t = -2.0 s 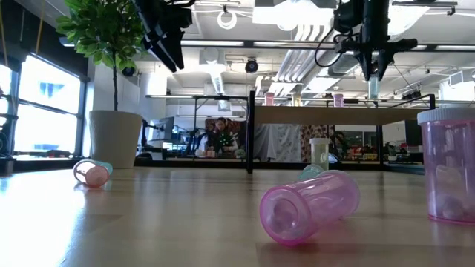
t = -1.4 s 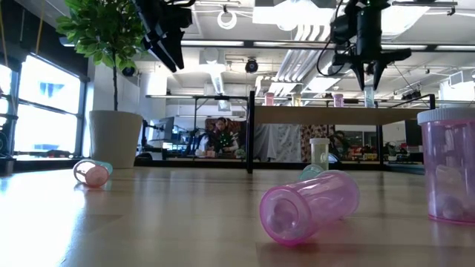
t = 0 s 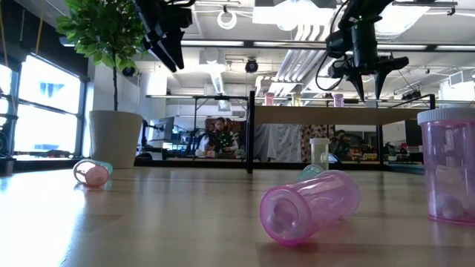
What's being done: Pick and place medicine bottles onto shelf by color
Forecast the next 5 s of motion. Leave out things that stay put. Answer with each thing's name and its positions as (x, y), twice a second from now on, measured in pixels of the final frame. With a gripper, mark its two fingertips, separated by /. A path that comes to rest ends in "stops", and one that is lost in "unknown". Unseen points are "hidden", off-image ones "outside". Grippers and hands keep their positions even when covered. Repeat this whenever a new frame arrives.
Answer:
blue medicine bottle: (371, 105) (371, 105) (371, 105) (371, 105) (371, 105) (372, 105) (373, 105) (376, 105) (376, 90) (353, 67) (317, 28)
robot's left gripper: (176, 71)/(183, 68) (176, 71)/(183, 68) (177, 71)/(183, 68) (177, 71)/(183, 68) (177, 71)/(183, 68) (177, 71)/(183, 68) (177, 71)/(183, 68) (177, 71)/(183, 68) (178, 71)/(184, 67) (187, 61)/(190, 46) (189, 35)/(191, 8)
robot's right gripper: (365, 101)/(378, 99) (367, 98)/(379, 97) (364, 95)/(377, 93) (376, 89)/(391, 89) (364, 97)/(378, 98) (366, 107)/(380, 107) (369, 109)/(380, 108) (374, 108)/(382, 107) (373, 89)/(381, 88) (354, 60)/(361, 62) (325, 24)/(329, 31)

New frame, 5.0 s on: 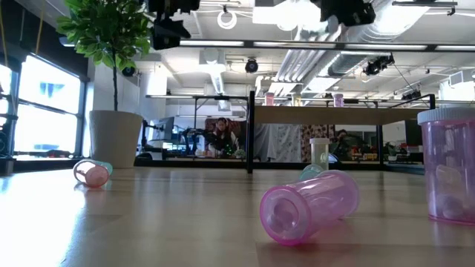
blue medicine bottle: (317, 28) (307, 1) hidden hidden hidden hidden hidden hidden (304, 5) (305, 3) (305, 1)
robot's left gripper: (189, 35)/(191, 8) outside outside outside outside outside outside outside (299, 21)/(302, 8) (302, 21)/(306, 13) (298, 21)/(303, 16)
robot's right gripper: (325, 24)/(329, 31) outside outside outside outside outside outside outside outside outside outside/(317, 2)

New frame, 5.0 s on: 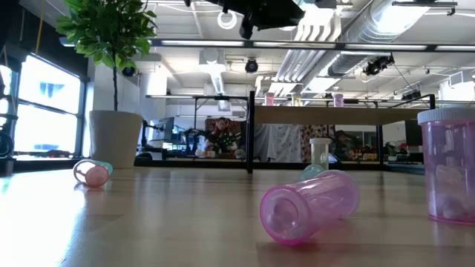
blue medicine bottle: (305, 1) (306, 1) (306, 1) (313, 9) (323, 21) (337, 33) (370, 59) (370, 87) (372, 94) (374, 100) (372, 102)
robot's left gripper: (298, 21)/(303, 16) (300, 15)/(305, 9) (300, 12)/(305, 7) (300, 12)/(305, 7) (296, 18)/(306, 10) (282, 34)/(293, 28) (271, 44)/(281, 40) (264, 48)/(273, 48) (252, 46)/(261, 45) stops
robot's right gripper: outside/(317, 2) outside/(315, 3) outside outside (313, 1)/(320, 6) (337, 26)/(343, 27) (368, 52)/(375, 52) (368, 82)/(375, 82) (367, 96)/(375, 95) stops

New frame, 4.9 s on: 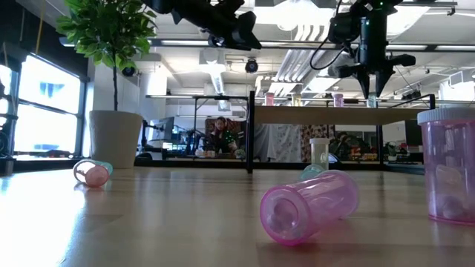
robot's left gripper: (251, 48)/(260, 47) (251, 48)/(260, 47) (251, 48)/(260, 47) (251, 48)/(260, 47) (233, 46)/(241, 44) (216, 54)/(221, 45) (208, 32)/(209, 17) (206, 19)/outside (206, 18)/outside (206, 21)/(206, 4) (205, 22)/(206, 6)
robot's right gripper: (369, 98)/(376, 97) (368, 101)/(375, 100) (365, 102)/(378, 99) (366, 90)/(379, 87) (348, 68)/(359, 68) (340, 59)/(352, 63) (335, 62)/(349, 71) (331, 82)/(349, 95) (318, 109)/(328, 119) (315, 117)/(323, 125) (312, 146)/(320, 150)

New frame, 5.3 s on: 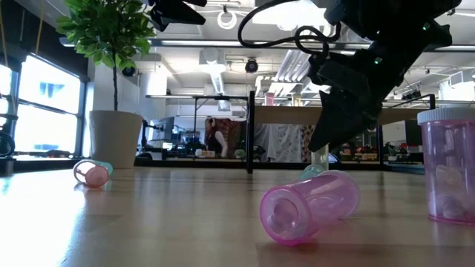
yellow medicine bottle: (320, 156) (312, 146) (298, 85) (301, 41) (301, 67) (301, 84) (303, 97) stops
robot's left gripper: (205, 22)/(206, 6) (205, 22)/(206, 6) (206, 23)/(210, 11) (210, 27)/(217, 19) (211, 35)/(219, 29) (212, 42)/(221, 36) (212, 43)/(221, 37) (212, 42)/(221, 37) (212, 42)/(221, 37) (210, 46)/(219, 40) (193, 68)/(204, 56)
robot's right gripper: (312, 149)/(319, 152) (309, 146)/(314, 148) (289, 71)/(295, 77) (298, 31)/(303, 33) (299, 61)/(303, 64) (297, 86)/(301, 88) (299, 94)/(303, 95) (298, 94)/(303, 95) (298, 93)/(303, 95) (296, 87)/(302, 88) (294, 66)/(299, 69)

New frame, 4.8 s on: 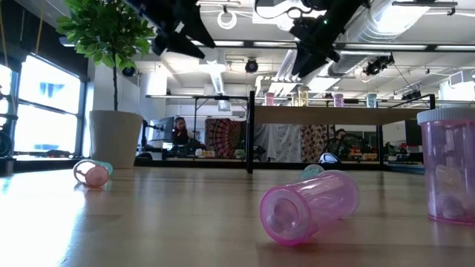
red medicine bottle: hidden hidden hidden hidden hidden hidden hidden hidden hidden (78, 8) (151, 1)
robot's left gripper: (205, 57)/(215, 48) (170, 62)/(180, 44) (62, 29)/outside outside outside outside outside outside outside (105, 12)/outside (190, 25)/(189, 17)
robot's right gripper: (294, 75)/(300, 77) (297, 64)/(303, 67) (298, 59)/(303, 63) (297, 53)/(302, 58) (296, 53)/(302, 58) (296, 53)/(302, 58) (296, 53)/(302, 58) (296, 53)/(302, 59) (296, 52)/(302, 58) (283, 25)/(286, 36) (265, 3)/(267, 16)

